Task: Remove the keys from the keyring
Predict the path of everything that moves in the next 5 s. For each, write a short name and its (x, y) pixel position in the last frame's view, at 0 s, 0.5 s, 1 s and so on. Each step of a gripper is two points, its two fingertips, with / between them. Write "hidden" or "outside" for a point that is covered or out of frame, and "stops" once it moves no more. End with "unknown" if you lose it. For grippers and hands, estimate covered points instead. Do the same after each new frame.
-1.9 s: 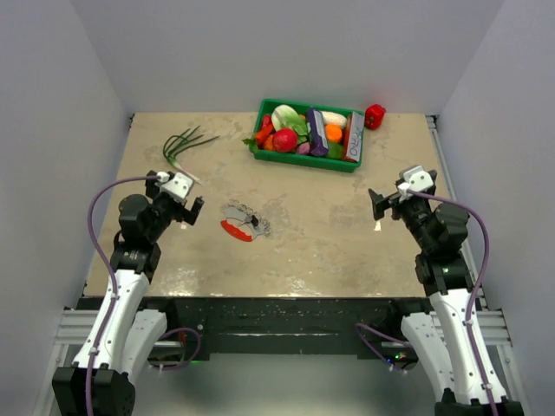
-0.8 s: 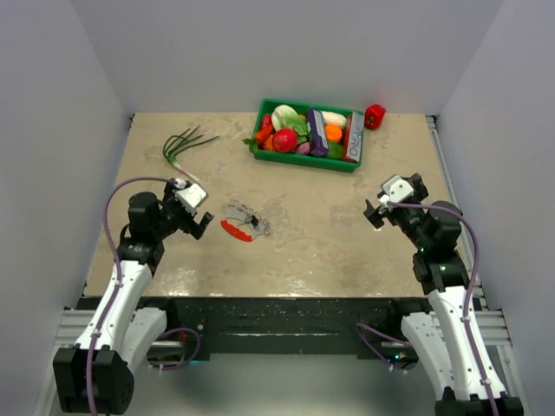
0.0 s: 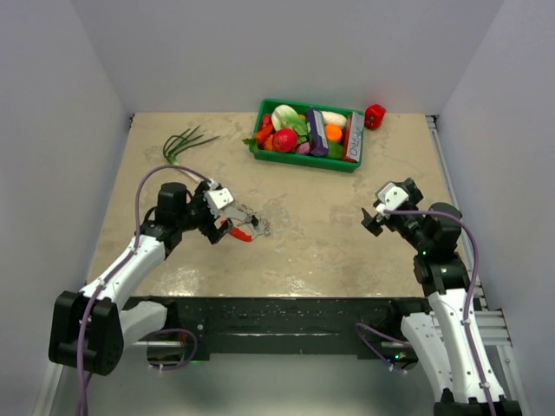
metal keyring holder with red handle: (245, 222) (245, 222) (245, 222) (245, 222) (245, 222) (245, 222) (245, 222) (245, 222) (244, 222) (247, 220) (256, 210)
key with black tag: (251, 222) (251, 222) (251, 222) (251, 222) (251, 222) (251, 222) (250, 220) (250, 217) (252, 221) (256, 218) (257, 209)
robot's left gripper: (217, 202)/(232, 227) (223, 194)/(236, 217) (229, 195)/(239, 214) (233, 194)/(243, 211) (238, 199)/(246, 214) (243, 201)/(249, 212) (247, 208)/(250, 214) (248, 210)/(249, 213) (249, 212)/(249, 212) (251, 208)/(251, 208) (254, 201)/(254, 201)

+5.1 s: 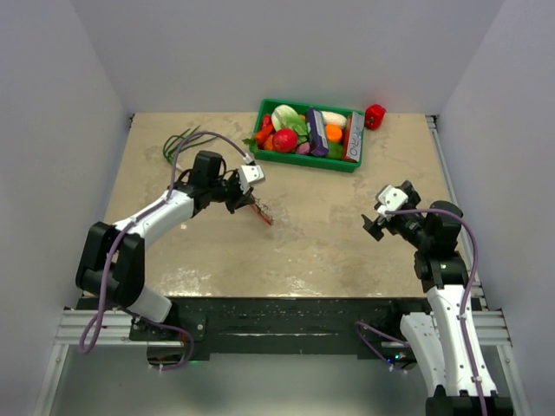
metal keyring holder with red handle: (258, 209) (259, 210) (260, 216) (266, 224) (269, 229) (270, 232) (271, 233) (271, 234) stops
key with black tag: (258, 207) (256, 210) (254, 214) (261, 224) (264, 230) (265, 233) (266, 234) (267, 234) stops
robot's left gripper: (255, 201)/(255, 201) (255, 202)/(255, 202) (256, 207)/(256, 207) (264, 215)/(264, 215) (269, 220)/(269, 220) (270, 224)/(270, 224) stops
robot's right gripper: (363, 214)/(387, 188) (358, 223)/(378, 195) (343, 203)/(358, 170) (300, 211)/(307, 179) (284, 226)/(285, 204) (277, 229)/(278, 220) (277, 229)/(277, 220) (276, 234)/(275, 226) (274, 229)/(274, 221) (273, 227)/(273, 220) (273, 223)/(273, 223)

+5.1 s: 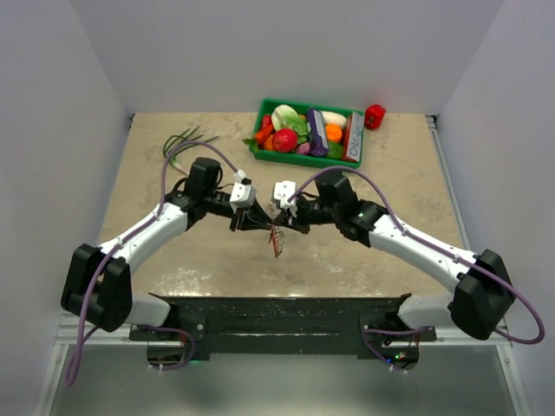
metal keyring holder with red handle: (276, 231) (277, 230) (279, 230) (280, 229) (281, 229) (281, 230) (281, 228) (282, 228) (283, 226) stops
key with black tag: (271, 236) (273, 234) (275, 232) (277, 232) (275, 231) (276, 231) (276, 231) (279, 232) (282, 231) (282, 228) (283, 227)
robot's left gripper: (273, 221)/(272, 227) (274, 211)/(272, 228) (274, 210)/(273, 222) (277, 215)/(277, 225) (277, 215)/(277, 224) (277, 215)/(277, 224) (277, 220)/(277, 220) (278, 220)/(278, 220) (279, 219)/(279, 219) (282, 211)/(282, 211) (281, 212)/(281, 212)
robot's right gripper: (274, 223)/(274, 222) (276, 222)/(276, 221) (278, 221)/(278, 221) (277, 221)/(278, 221) (277, 221)/(277, 220) (277, 221)/(277, 221) (279, 221)/(279, 221) (283, 221)/(286, 205) (291, 228)/(290, 212) (293, 229)/(292, 216) (292, 231)/(291, 218)

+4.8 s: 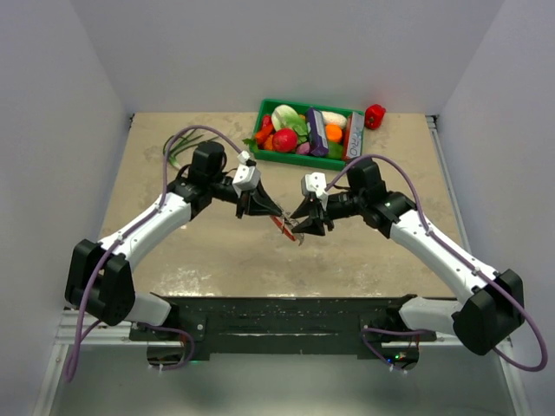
metal keyring holder with red handle: (285, 223) (284, 226) (284, 229) (283, 231) (282, 234) (280, 233) (279, 230) (277, 232) (277, 235) stops
key with black tag: (283, 226) (283, 229) (282, 233) (280, 235) (278, 237) (274, 235) stops
robot's left gripper: (281, 213)/(281, 213) (280, 216)/(280, 216) (279, 219)/(279, 219) (277, 223)/(277, 223) (276, 224)/(276, 224) (276, 225)/(276, 225) (275, 224)/(275, 224) (275, 225)/(275, 225) stops
robot's right gripper: (292, 230)/(291, 218) (291, 233)/(290, 220) (291, 239)/(287, 223) (290, 240)/(286, 223) (290, 241)/(285, 223) (288, 249)/(282, 231) (287, 246)/(282, 228) (282, 245)/(277, 227) (283, 230)/(281, 214) (283, 230)/(282, 218) (282, 231)/(281, 219)

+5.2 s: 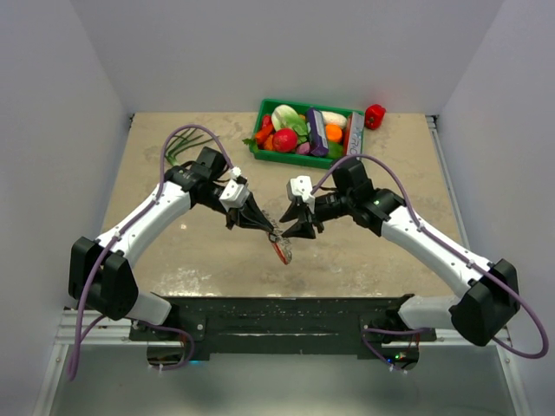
metal keyring holder with red handle: (277, 238) (275, 239) (274, 238) (275, 235) (276, 230) (278, 226) (278, 224) (277, 224) (278, 223) (280, 220) (281, 216)
key with black tag: (272, 237) (273, 238) (273, 240) (273, 239) (273, 235) (273, 232) (275, 230) (273, 231) (274, 229) (275, 227) (276, 223)
robot's left gripper: (273, 229)/(273, 229) (273, 229)/(273, 229) (273, 229)/(273, 229) (272, 227)/(272, 227) (274, 224)/(271, 230) (275, 222)/(272, 229) (276, 220)/(273, 227) (277, 219)/(274, 225) (279, 217)/(278, 220) (282, 214)/(280, 218) (281, 209)/(280, 214)
robot's right gripper: (282, 235)/(280, 222) (279, 232)/(278, 225) (280, 227)/(280, 227) (281, 225)/(281, 225) (283, 223)/(283, 223) (284, 220)/(284, 220) (284, 218)/(284, 218) (283, 218)/(283, 218) (283, 218)/(283, 218) (284, 216)/(284, 216) (286, 213)/(286, 213)

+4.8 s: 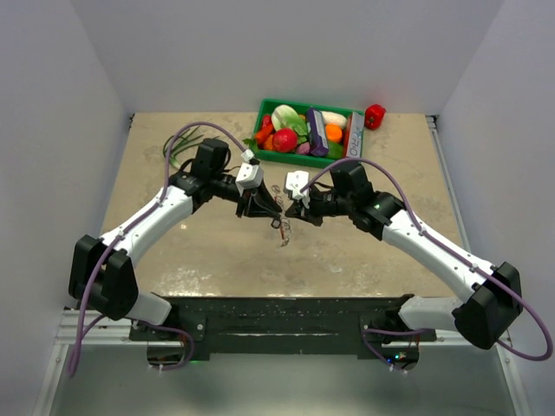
metal keyring holder with red handle: (281, 217) (282, 215) (283, 214) (283, 216) (285, 222) (282, 231) (281, 237) (282, 240) (282, 239) (280, 238) (277, 237)
key with black tag: (276, 224) (276, 222) (277, 220) (277, 219) (279, 223) (279, 231) (278, 237) (277, 239) (276, 239) (274, 237) (271, 237)
robot's left gripper: (281, 211)/(280, 215) (281, 209)/(279, 215) (279, 208)/(278, 214) (279, 208)/(279, 208) (282, 212)/(282, 212) (282, 218)/(282, 218) (279, 225)/(279, 225) (279, 227)/(279, 227) (279, 227)/(279, 227) stops
robot's right gripper: (286, 214)/(286, 214) (287, 211)/(287, 211) (287, 211)/(287, 210) (287, 210)/(287, 210) (287, 210)/(287, 210) (294, 208)/(296, 196) (291, 224)/(290, 214) (284, 234)/(282, 225) stops

